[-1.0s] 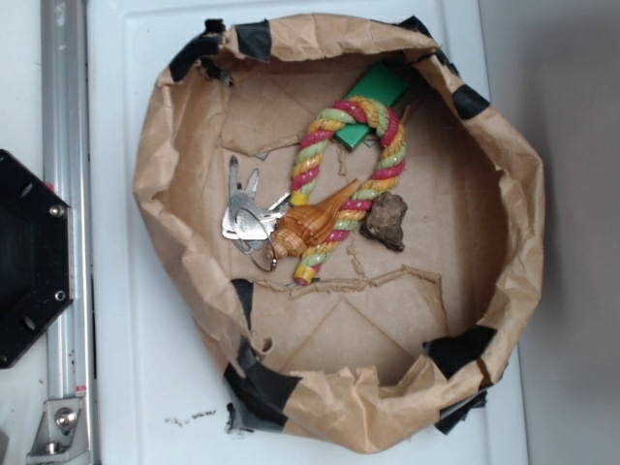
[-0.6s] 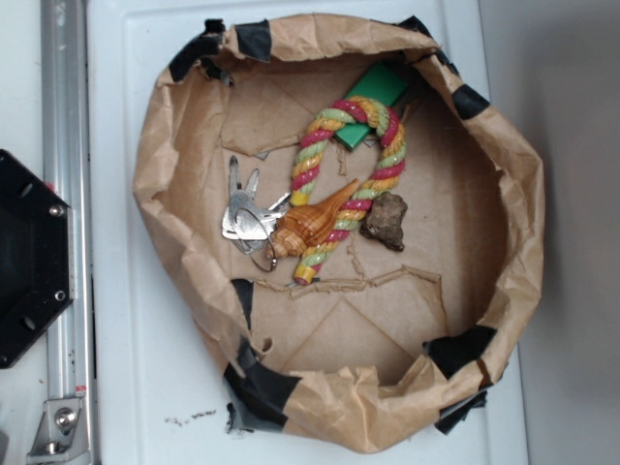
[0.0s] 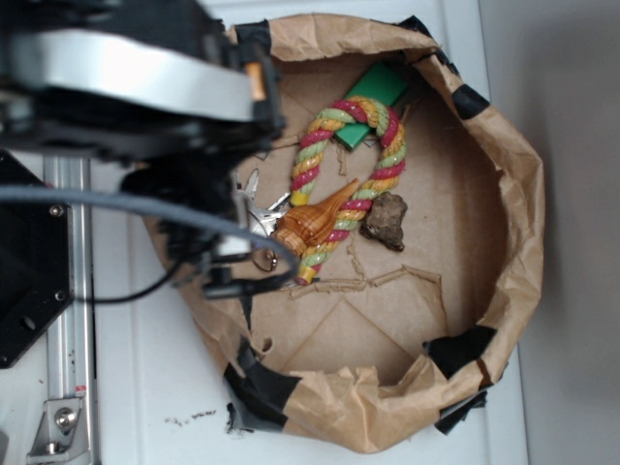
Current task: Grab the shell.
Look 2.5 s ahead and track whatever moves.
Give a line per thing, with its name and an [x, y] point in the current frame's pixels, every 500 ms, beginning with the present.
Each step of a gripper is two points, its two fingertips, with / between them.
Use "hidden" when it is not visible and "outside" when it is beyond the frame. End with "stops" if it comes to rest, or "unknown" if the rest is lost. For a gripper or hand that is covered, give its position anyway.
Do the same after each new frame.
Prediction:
orange spiral shell: [311, 222] [311, 222] [311, 222] [307, 221] hidden [389, 249]
black robot gripper: [201, 160]/[215, 238] [287, 174]/[305, 245] [299, 190]/[316, 256] [310, 207]/[321, 245] [356, 215]/[369, 258] [384, 228]/[397, 275]

